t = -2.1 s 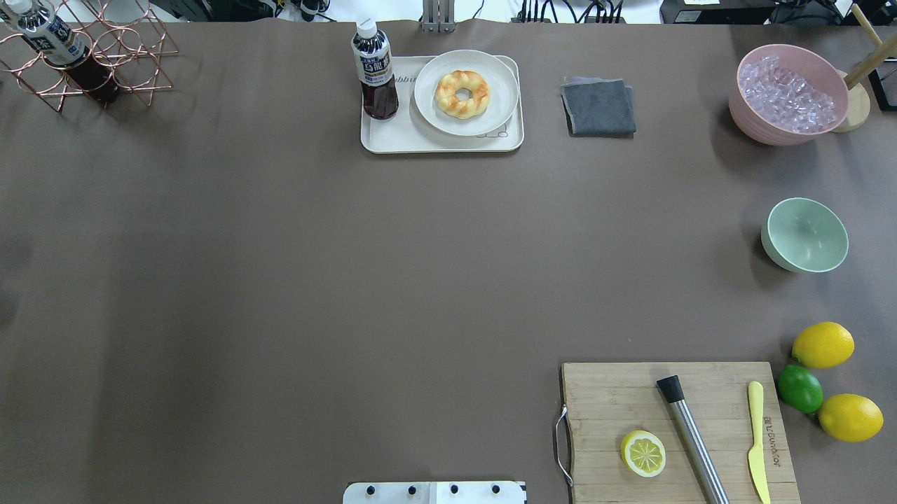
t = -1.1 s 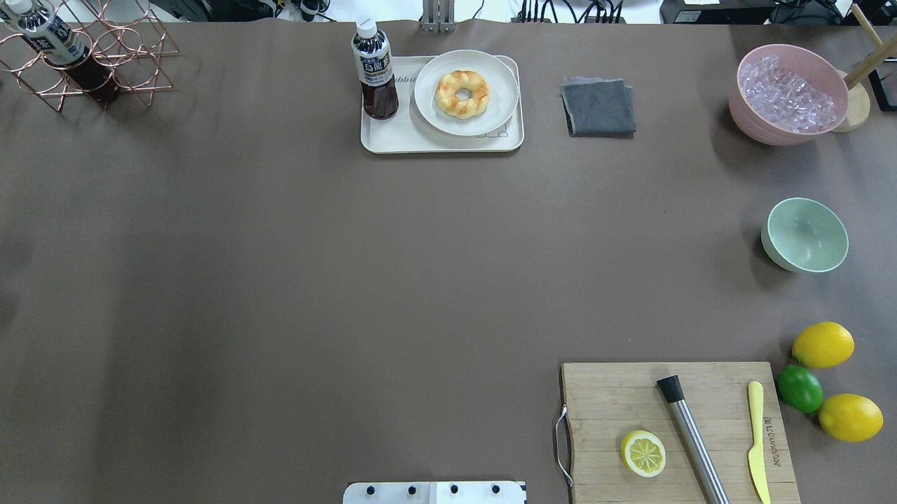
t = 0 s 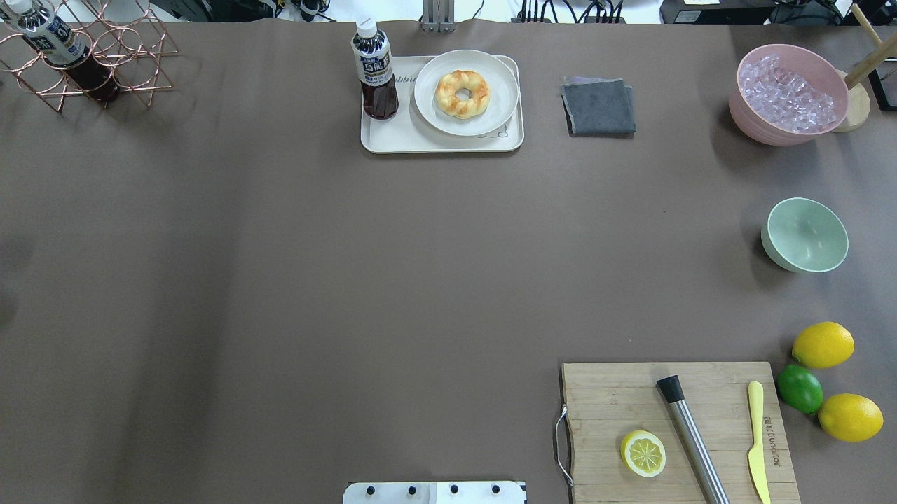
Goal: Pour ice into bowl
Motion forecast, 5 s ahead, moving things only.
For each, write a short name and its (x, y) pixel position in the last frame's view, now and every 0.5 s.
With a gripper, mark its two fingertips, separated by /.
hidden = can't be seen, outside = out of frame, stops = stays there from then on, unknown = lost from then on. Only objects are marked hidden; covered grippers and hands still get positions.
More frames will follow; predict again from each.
green bowl: (805, 235) (805, 235) (805, 235) (805, 235) (805, 235) (805, 235) (801, 236) (791, 231) (774, 215) (758, 199) (580, 149)
robot's right gripper: outside outside (854, 179)/outside (823, 206)/(870, 200) (824, 229)/(868, 222) (816, 239)/(857, 233) (823, 240)/(832, 239) (817, 231)/(820, 231) (789, 204)/(792, 203) (724, 165)/(727, 165) (619, 152)/(622, 152)

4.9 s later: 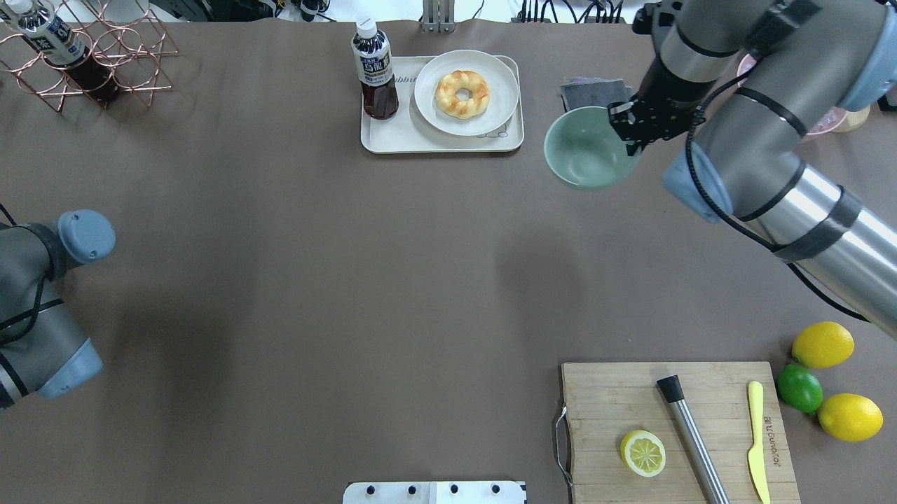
green bowl: (591, 148) (501, 155) (415, 179) (356, 217) (331, 256) (335, 266) stops
robot's left gripper: outside outside outside outside outside outside/(6, 185) (8, 203)/(25, 167) (26, 199)/(43, 162) (49, 195)/(66, 159) (109, 194)/(129, 155) (181, 203)/(201, 164)
robot's right gripper: (633, 153)/(636, 153) (541, 158)/(544, 159) (460, 181)/(463, 182) (398, 219)/(401, 219) (373, 253)/(376, 253) (374, 265)/(377, 264) (380, 268)/(383, 268) (366, 252)/(396, 251) (387, 174)/(444, 179) (520, 88)/(577, 85) (707, 73)/(761, 67)

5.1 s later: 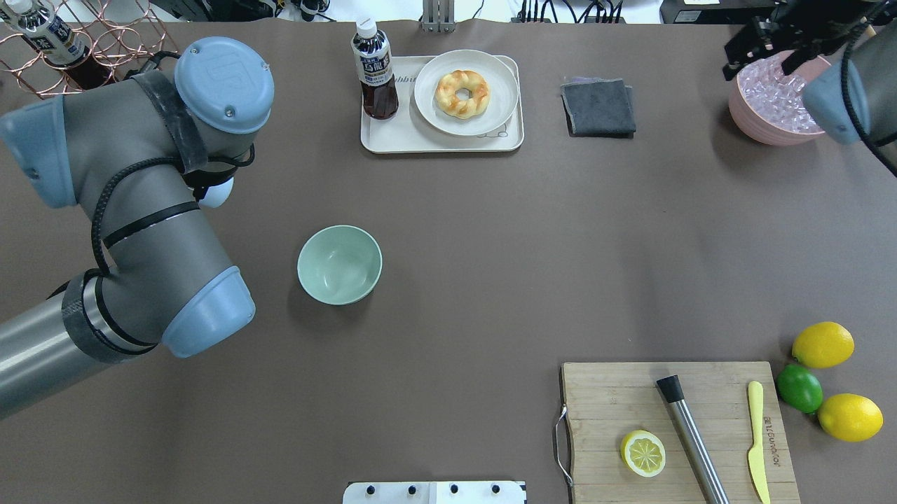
light blue cup: (210, 185) (236, 189) (284, 206) (334, 223) (366, 230) (375, 235) (374, 237) (379, 238) (382, 231) (383, 223) (375, 219)
robot's left gripper: (189, 205)/(209, 166) (228, 209)/(247, 170) (272, 213)/(287, 171) (330, 244)/(342, 203) (376, 253)/(382, 211) (380, 259)/(381, 218) (382, 259)/(378, 218) (386, 264)/(379, 224) (391, 246)/(380, 207) (394, 233)/(378, 195) (384, 223)/(363, 188)
robot's right gripper: (727, 78)/(782, 72) (841, 114)/(896, 105) outside outside outside outside outside outside stops

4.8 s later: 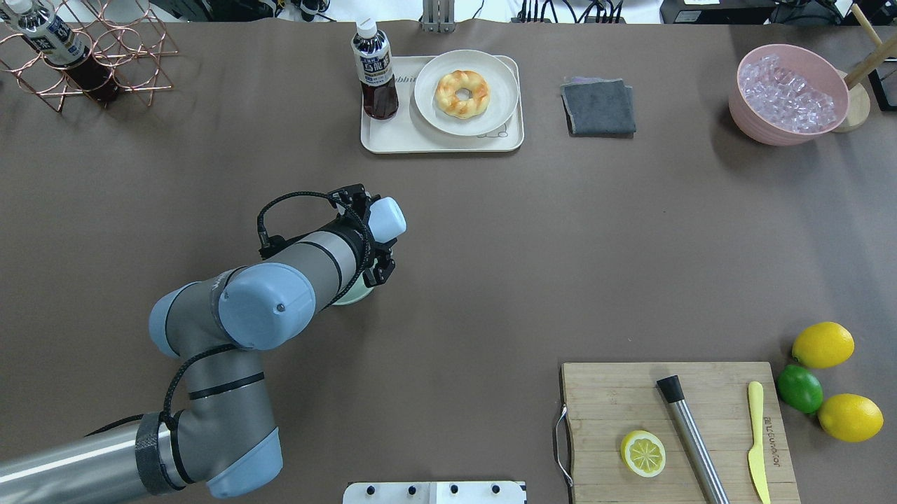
light blue cup: (383, 221) (363, 216) (306, 207) (246, 197) (186, 188) (76, 227) (31, 253) hidden hidden hidden hidden
robot's left gripper: (390, 227)/(372, 191) (379, 223)/(356, 189) (370, 224)/(351, 188) (306, 214)/(292, 175) (191, 209)/(182, 169) (75, 251)/(69, 211) outside outside outside outside outside
robot's right gripper: outside outside outside outside outside outside (854, 88)/outside (739, 81)/(799, 90) (601, 100)/(660, 109) (482, 149)/(539, 153) (381, 203)/(437, 202)

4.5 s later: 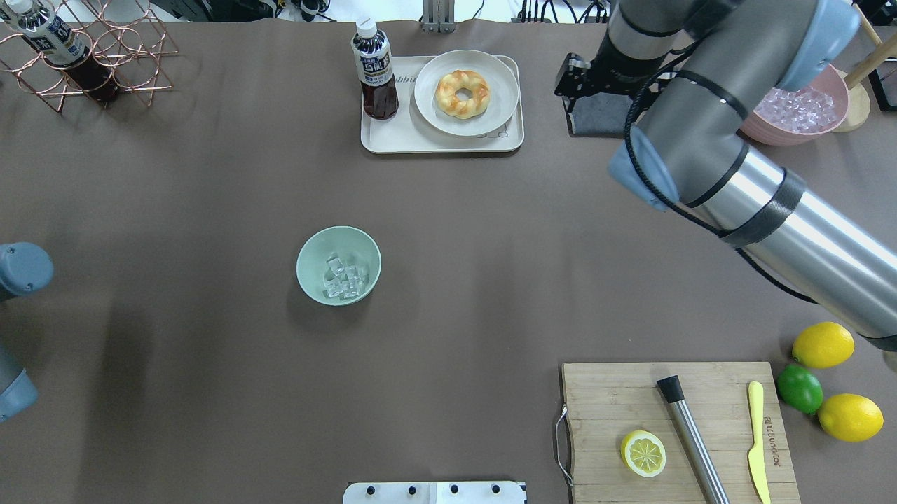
green bowl: (339, 265) (339, 265) (339, 265) (339, 265) (339, 265) (335, 266) (354, 252) (409, 215) (464, 179) (559, 169) (652, 161)
clear ice cubes: (343, 277) (343, 277) (343, 277) (343, 277) (343, 277) (341, 279) (358, 265) (407, 226) (457, 188) (549, 179) (638, 173)
robot's right gripper: (474, 153)/(531, 156) (377, 206)/(433, 204) (345, 219)/(398, 217) (341, 230)/(393, 227) (340, 257)/(386, 253) (356, 252)/(367, 251) (364, 238)/(367, 238) (397, 210)/(400, 209) (504, 172)/(507, 171) (628, 159)/(631, 158) (735, 148)/(737, 147)

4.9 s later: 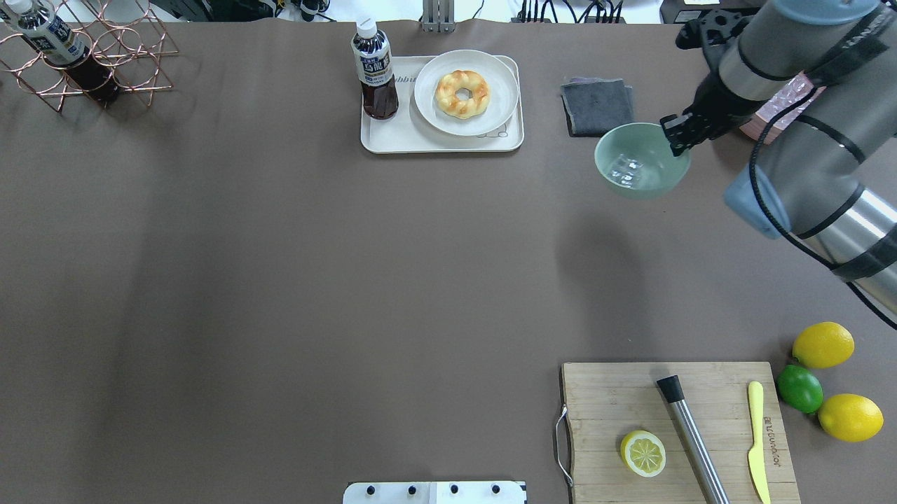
green bowl: (642, 160) (719, 173) (797, 186) (869, 199) (872, 206) (866, 219) (865, 228) stops
clear ice cubes: (628, 171) (705, 184) (783, 197) (855, 209) (854, 214) (848, 225) (848, 233) stops
robot's right gripper: (721, 148)/(724, 148) (818, 152)/(820, 151) (876, 170)/(878, 170) (894, 189)/(895, 188) (896, 195)/outside (890, 208)/(891, 208) (886, 217)/(888, 217) (876, 217)/outside (886, 184)/outside outside outside

